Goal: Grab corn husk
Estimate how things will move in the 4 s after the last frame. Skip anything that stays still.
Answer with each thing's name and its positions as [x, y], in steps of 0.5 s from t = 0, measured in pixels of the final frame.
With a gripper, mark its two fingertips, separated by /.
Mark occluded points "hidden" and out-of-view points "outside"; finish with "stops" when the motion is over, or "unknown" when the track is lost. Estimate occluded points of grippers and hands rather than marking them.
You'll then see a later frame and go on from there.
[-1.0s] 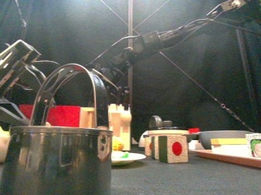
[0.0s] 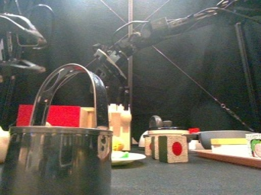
green toy corn husk: [118, 155] [118, 155] [118, 155] [118, 155] [118, 155] [118, 155] [119, 154] [121, 152] [123, 151]
left gripper: [46, 42]/[45, 70] [42, 9]/[54, 36] [44, 22]/[55, 45] [46, 36]/[55, 54] [46, 42]/[55, 60] [46, 43]/[54, 61] [46, 45]/[54, 62] [47, 46]/[54, 63] [47, 47]/[54, 64]
right gripper: [82, 89]/[92, 93] [99, 52]/[107, 54] [108, 73]/[115, 79] [117, 95]/[123, 105] [109, 88]/[125, 117] [107, 116]/[126, 128] [109, 130]/[127, 135] [113, 141]/[128, 141] [116, 152]/[129, 147]

